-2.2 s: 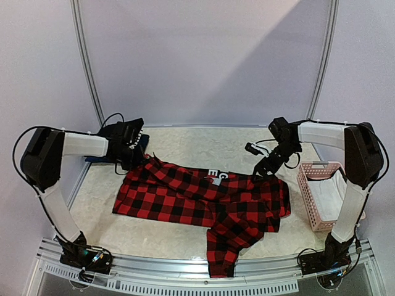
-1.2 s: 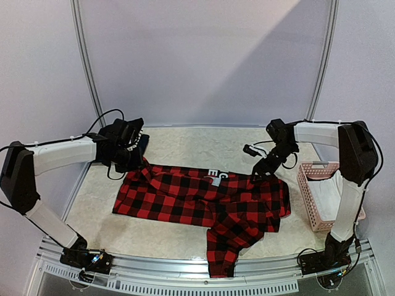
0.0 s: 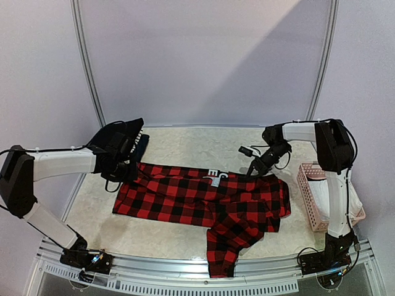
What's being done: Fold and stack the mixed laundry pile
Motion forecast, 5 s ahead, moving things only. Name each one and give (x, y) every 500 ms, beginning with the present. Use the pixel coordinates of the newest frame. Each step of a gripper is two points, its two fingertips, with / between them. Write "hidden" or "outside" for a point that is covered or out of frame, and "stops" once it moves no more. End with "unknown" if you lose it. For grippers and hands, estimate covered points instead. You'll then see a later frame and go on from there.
robot's left gripper: (132, 176)/(132, 176) (134, 167)/(134, 167) (127, 179)/(134, 180) (159, 157)/(166, 156) (139, 164)/(148, 161) (141, 172)/(147, 168) (147, 165)/(147, 164) (145, 155)/(145, 155) (140, 159)/(145, 156) (132, 161)/(140, 157) (134, 174)/(141, 170)
robot's right gripper: (246, 180)/(247, 179) (246, 174)/(247, 174) (248, 174)/(255, 171) (255, 155)/(267, 147) (253, 173)/(263, 167) (253, 174)/(263, 168) (253, 174)/(263, 168) (253, 174)/(262, 168) (253, 175)/(262, 170) (245, 179)/(253, 171) (244, 179)/(252, 170)

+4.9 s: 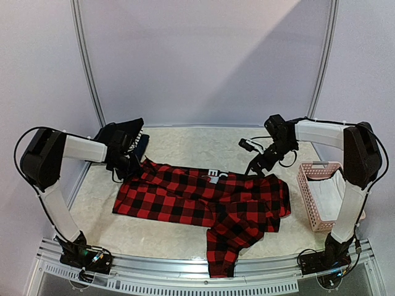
robot's left gripper: (134, 175)/(141, 171) (136, 172)/(138, 171) (133, 166)/(133, 166) (131, 170)/(131, 170) (125, 174)/(131, 172) (188, 163)/(194, 168) (229, 255)/(230, 267) (236, 267)/(237, 279) (221, 262)/(222, 272) (213, 254)/(213, 254) (199, 237)/(199, 237)
robot's right gripper: (244, 179)/(252, 170) (244, 179)/(252, 170) (244, 179)/(252, 170) (244, 182)/(252, 173) (244, 180)/(252, 169) (257, 167)/(260, 153) (266, 163)/(274, 152) (269, 161)/(279, 148) stops

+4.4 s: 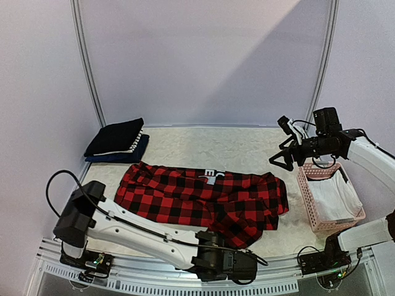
red and black plaid shirt: (207, 202) (204, 200) (201, 196) (201, 191) (203, 190) (201, 190) (201, 197) stops
robot's left gripper: (214, 259)/(214, 259) (203, 239)/(203, 239) (178, 169)/(178, 169) (179, 130)/(179, 130) (206, 93)/(206, 93) (186, 124)/(186, 124) (165, 171)/(165, 171) (134, 165)/(140, 172) (114, 190)/(126, 189) (146, 172)/(155, 174) (146, 196)/(151, 197)
robot's right gripper: (270, 161)/(279, 147) (270, 161)/(279, 148) (269, 163)/(278, 149) (268, 165)/(276, 151) (267, 167)/(275, 154) (267, 171)/(274, 158) (264, 175)/(270, 162) (264, 175)/(270, 162) (262, 177)/(268, 165) (257, 183)/(266, 170) (265, 191)/(273, 182)

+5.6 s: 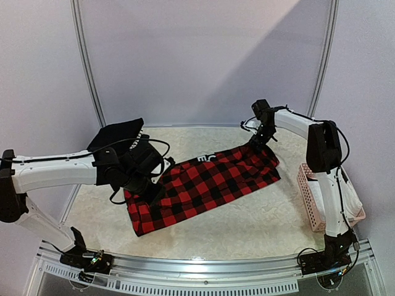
red and black plaid shirt: (199, 186) (199, 186) (203, 190) (211, 196) (211, 191) (211, 191) (212, 191) (226, 192) (239, 192) stops
robot's left gripper: (156, 191)/(164, 197) (152, 216)/(159, 225) (166, 228)/(166, 228) (223, 240)/(226, 247) (173, 151)/(185, 156) (164, 173)/(176, 177) (160, 204)/(172, 206) (162, 198)/(174, 203) (183, 202)/(191, 215) (206, 218)/(209, 233) (210, 220)/(212, 236)
robot's right gripper: (255, 149)/(264, 137) (264, 148)/(276, 136) (259, 169)/(272, 158) (250, 164)/(258, 156) (247, 155)/(261, 143) (234, 168)/(240, 155) (236, 222)/(235, 209) (262, 213)/(261, 204) (280, 206)/(278, 191) (269, 225)/(265, 212) (264, 229)/(259, 217)

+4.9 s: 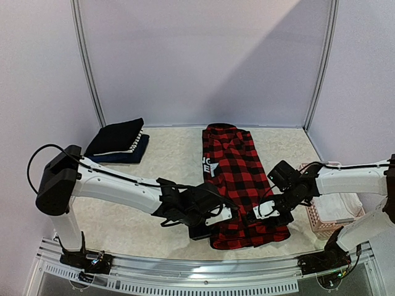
robot's left gripper: (210, 220)/(213, 236) (203, 221)/(206, 236) (205, 218)/(208, 233) (191, 197)/(199, 211) (179, 186)/(190, 198) (176, 187)/(187, 199) (175, 187)/(187, 199) (189, 204)/(197, 220) (227, 226)/(227, 246) (233, 233)/(232, 253) (231, 240)/(228, 266)
robot's right gripper: (266, 229)/(261, 216) (260, 222)/(260, 220) (268, 213)/(268, 212) (259, 222)/(254, 210) (238, 243)/(232, 232) (236, 238)/(234, 235) (246, 235)/(246, 233) (260, 247)/(252, 234) (279, 238)/(274, 222) (281, 233)/(277, 216) (283, 246)/(274, 223)

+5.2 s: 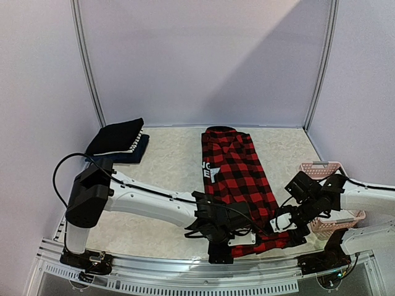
red and black plaid shirt: (239, 198) (238, 199) (235, 187) (233, 172) (230, 165) (227, 162) (227, 162) (227, 162) (227, 162) (228, 162) (233, 178)
robot's left gripper: (230, 237)/(228, 263) (228, 244)/(228, 249) (224, 226)/(225, 228) (214, 183)/(214, 184) (209, 146)/(210, 147) (200, 142)/(209, 152) (185, 119)/(203, 135) (207, 174)/(210, 194) (209, 179)/(210, 197) (207, 185)/(208, 186) (216, 188)/(216, 189)
robot's right gripper: (283, 248)/(273, 224) (280, 248)/(273, 233) (275, 222)/(274, 221) (271, 186)/(271, 185) (256, 144)/(256, 143) (245, 153)/(249, 146) (255, 149)/(260, 137) (248, 193)/(245, 176) (247, 195)/(245, 180) (246, 186)/(246, 185) (257, 182)/(256, 180)

